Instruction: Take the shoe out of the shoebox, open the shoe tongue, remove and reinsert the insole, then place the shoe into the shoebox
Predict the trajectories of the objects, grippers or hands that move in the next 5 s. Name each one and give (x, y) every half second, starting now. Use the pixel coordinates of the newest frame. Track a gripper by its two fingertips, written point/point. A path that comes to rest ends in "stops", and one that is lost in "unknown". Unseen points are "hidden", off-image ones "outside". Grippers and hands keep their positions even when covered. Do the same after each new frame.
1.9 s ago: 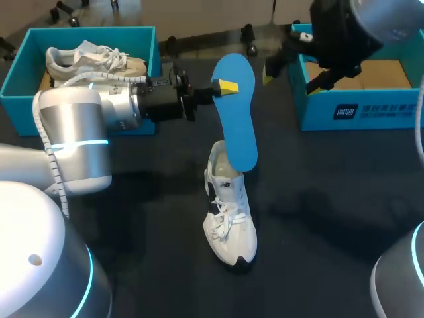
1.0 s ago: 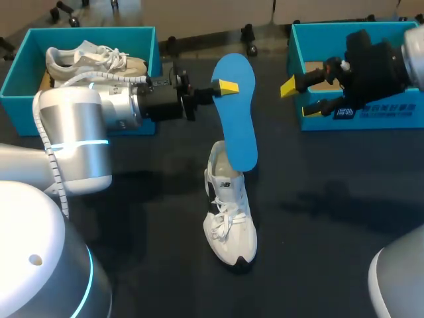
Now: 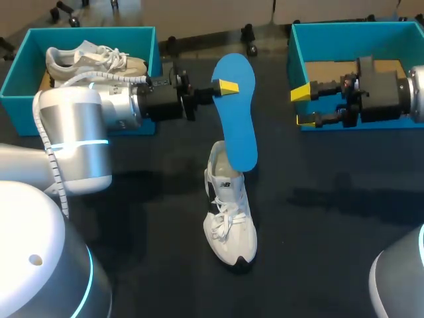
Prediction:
black and blue insole: (237, 109) (230, 99) (224, 86) (219, 80) (217, 80) (214, 80) (213, 81) (213, 82) (212, 83) (214, 89) (225, 91)
robot's left gripper: (238, 90)/(238, 88) (234, 86)/(233, 85) (227, 81)/(226, 81) (221, 78)/(221, 79) (220, 78)/(220, 80) (218, 79)/(218, 81) (217, 80)/(217, 83) (215, 85)/(215, 88) (215, 88)/(215, 89) (217, 93)/(217, 94) (228, 94)/(228, 96)
robot's right gripper: (291, 99)/(297, 119) (292, 98)/(297, 119) (292, 98)/(297, 119) (291, 98)/(297, 119) (291, 98)/(297, 119) (291, 98)/(297, 119) (291, 98)/(297, 119) (291, 98)/(297, 119) (291, 98)/(297, 119) (283, 91)/(291, 110) (265, 92)/(274, 111)

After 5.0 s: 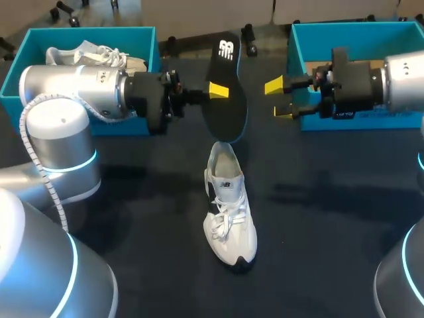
black and blue insole: (225, 91) (237, 91) (245, 88) (249, 89) (252, 83) (256, 74) (259, 66) stops
robot's left gripper: (228, 94)/(228, 96) (241, 94)/(241, 96) (249, 90)/(249, 92) (253, 90)/(252, 92) (250, 85)/(250, 95) (226, 75)/(223, 103) (212, 79)/(206, 111) (207, 78)/(200, 114) (206, 80)/(200, 115) stops
robot's right gripper: (265, 92)/(274, 111) (253, 96)/(259, 110) (248, 100)/(252, 108) (248, 104)/(249, 107) (248, 105)/(248, 105) (254, 100)/(254, 101) (258, 95)/(259, 96) (258, 93)/(259, 93) stops

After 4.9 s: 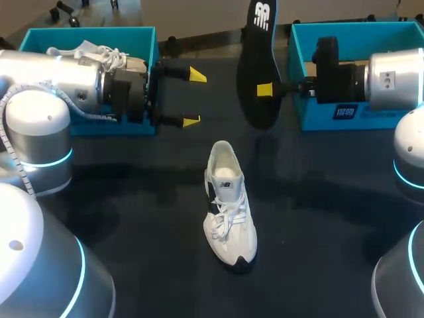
black and blue insole: (259, 64) (260, 63) (257, 64) (249, 66) (239, 69) (231, 73) (229, 80) (219, 91) (214, 101) (218, 110) (221, 116)
robot's left gripper: (205, 81)/(200, 117) (205, 83)/(199, 118) (202, 98)/(192, 135) (192, 114)/(181, 150) (189, 125)/(180, 160) (190, 125)/(180, 160) (196, 133)/(186, 168) (193, 137)/(183, 170) (191, 134)/(185, 168) (191, 136)/(187, 170) (192, 138)/(192, 172)
robot's right gripper: (258, 91)/(259, 91) (258, 91)/(259, 91) (260, 91)/(261, 91) (246, 101)/(246, 100) (235, 102)/(235, 102) (233, 103)/(234, 102) (233, 111)/(233, 110) (219, 121)/(220, 120) (215, 130)/(215, 129) (219, 139)/(219, 138) (221, 143)/(221, 142)

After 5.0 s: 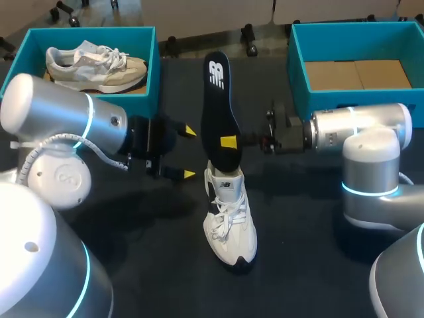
black and blue insole: (221, 115) (220, 121) (219, 126) (220, 135) (222, 141) (223, 141) (223, 141) (222, 143) (223, 146) (225, 150) (226, 151)
robot's right gripper: (221, 142)/(221, 142) (221, 147)/(221, 147) (220, 153)/(220, 152) (220, 162)/(221, 161) (221, 169)/(221, 168) (221, 169)/(222, 166) (221, 162)/(222, 157) (222, 155)/(222, 154) (220, 169)/(220, 169) (220, 166)/(221, 163) (222, 161)/(222, 160)

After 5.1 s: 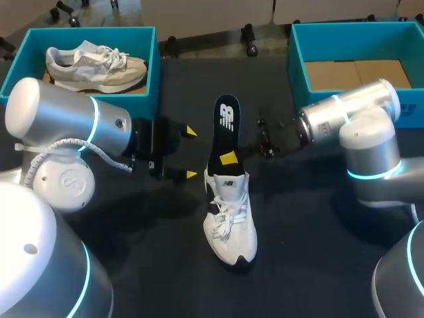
black and blue insole: (227, 152) (225, 159) (226, 159) (225, 163) (224, 169) (224, 171) (224, 173) (224, 180) (225, 185) (225, 187) (225, 195)
robot's right gripper: (221, 161)/(221, 161) (220, 169)/(220, 169) (220, 166)/(220, 164) (221, 157)/(221, 157) (219, 169)/(219, 169) (219, 169)/(220, 168) (223, 161)/(223, 161) (222, 175)/(222, 175) (220, 173)/(222, 171) (223, 161)/(223, 161) (222, 175)/(222, 175)

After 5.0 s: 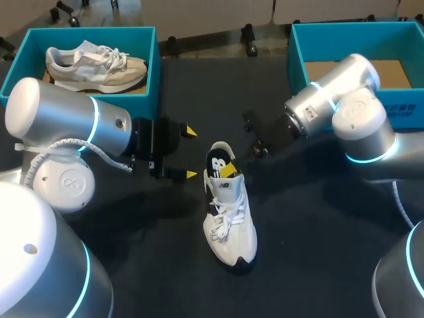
robot's left gripper: (193, 138)/(194, 172) (193, 138)/(194, 172) (193, 138)/(194, 172) (193, 138)/(194, 172) (193, 138)/(194, 172) (193, 138)/(194, 172) (193, 138)/(194, 172) (193, 138)/(194, 172) (192, 137)/(192, 170) (177, 124)/(175, 158) (167, 113)/(164, 147)
robot's right gripper: (222, 175)/(222, 175) (221, 175)/(222, 174) (226, 163)/(226, 162) (219, 162)/(220, 162) (219, 170)/(219, 170) (219, 167)/(221, 166) (222, 149)/(225, 147) (220, 140)/(220, 140) (223, 143)/(223, 143) (223, 143)/(223, 143) (223, 153)/(223, 153)

